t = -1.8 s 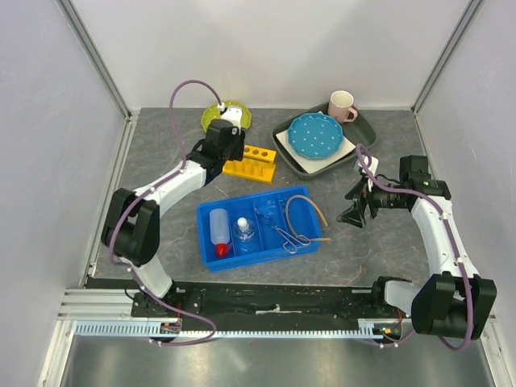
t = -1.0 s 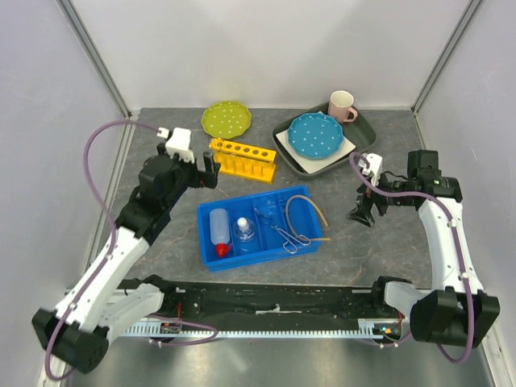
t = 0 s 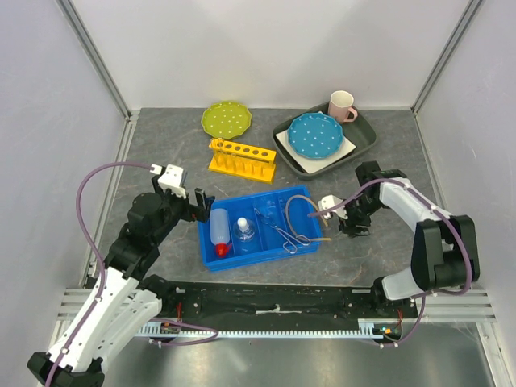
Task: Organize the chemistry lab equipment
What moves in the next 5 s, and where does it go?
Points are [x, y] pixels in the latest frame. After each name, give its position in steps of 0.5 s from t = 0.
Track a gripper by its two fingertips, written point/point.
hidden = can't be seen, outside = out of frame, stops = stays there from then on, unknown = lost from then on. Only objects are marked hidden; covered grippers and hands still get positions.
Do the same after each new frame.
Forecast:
clear glass test tube: [355, 235] [355, 235] [359, 226] [353, 203] [344, 185] [338, 175] [338, 172] [317, 177] [306, 200] [302, 214] [302, 220]
robot's left gripper: [186, 187]/[212, 195] [181, 188]/[208, 195] [186, 188]/[212, 197] [240, 193]/[253, 203] [310, 190]/[325, 197] [336, 192]/[346, 191] [341, 195]/[343, 195] [313, 203]/[315, 202] [295, 229]/[297, 228] [292, 235]/[294, 235] [292, 238]/[293, 237]
robot's right gripper: [349, 237]/[344, 220] [346, 236]/[344, 227] [347, 230]/[347, 227] [349, 201]/[350, 200] [341, 167]/[342, 167] [337, 164]/[338, 165] [337, 164]/[337, 165] [346, 173]/[357, 164] [336, 210]/[330, 176] [313, 229]/[300, 202] [306, 221]/[302, 216]

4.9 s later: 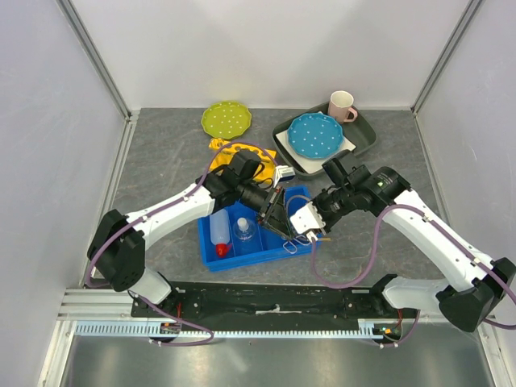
clear glass test tube: [302, 219] [299, 226] [292, 213] [286, 198] [284, 196] [286, 201] [268, 175] [252, 155] [247, 151] [244, 151] [243, 155]
robot's left gripper: [292, 238]/[293, 237] [279, 218]/[285, 217] [258, 191]/[267, 198] [272, 185]/[279, 191] [279, 186]/[285, 189] [281, 187]/[282, 187] [250, 155]/[253, 156] [249, 138]/[252, 139] [248, 138]/[251, 139] [246, 137]/[249, 138] [246, 142]/[248, 143]
robot's right gripper: [306, 221]/[302, 215] [310, 224]/[308, 220] [299, 225]/[298, 221] [290, 212]/[290, 209] [288, 210]/[288, 207] [288, 213]/[288, 205] [324, 191]/[333, 172] [332, 206]/[344, 189] stops

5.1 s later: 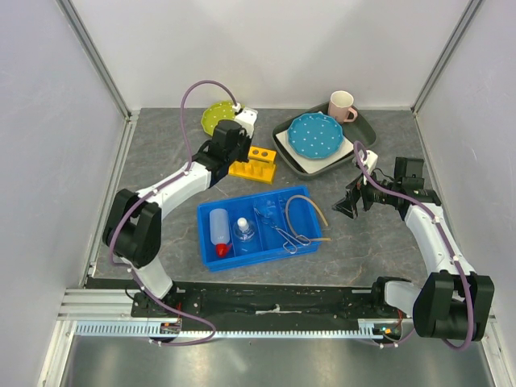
clear glass test tube: [173, 202] [173, 202] [173, 202] [173, 202] [173, 202] [173, 202] [175, 202] [178, 198] [180, 194] [180, 186] [182, 176]
robot's left gripper: [246, 145]/[248, 146] [234, 146]/[252, 151] [162, 128]/[189, 128] [164, 184]/[183, 180] [166, 187]/[177, 185] [171, 190]/[175, 189] [173, 189]/[178, 188] [171, 189]/[183, 185] [166, 180]/[181, 176] [157, 174]/[177, 168] [165, 162]/[186, 157]
robot's right gripper: [333, 206]/[345, 188] [335, 206]/[347, 188] [338, 206]/[351, 188] [338, 207]/[351, 188] [338, 207]/[351, 189] [338, 208]/[350, 190] [338, 208]/[350, 190] [338, 210]/[350, 192] [339, 212]/[349, 193] [340, 212]/[351, 194] [356, 179]/[375, 161]

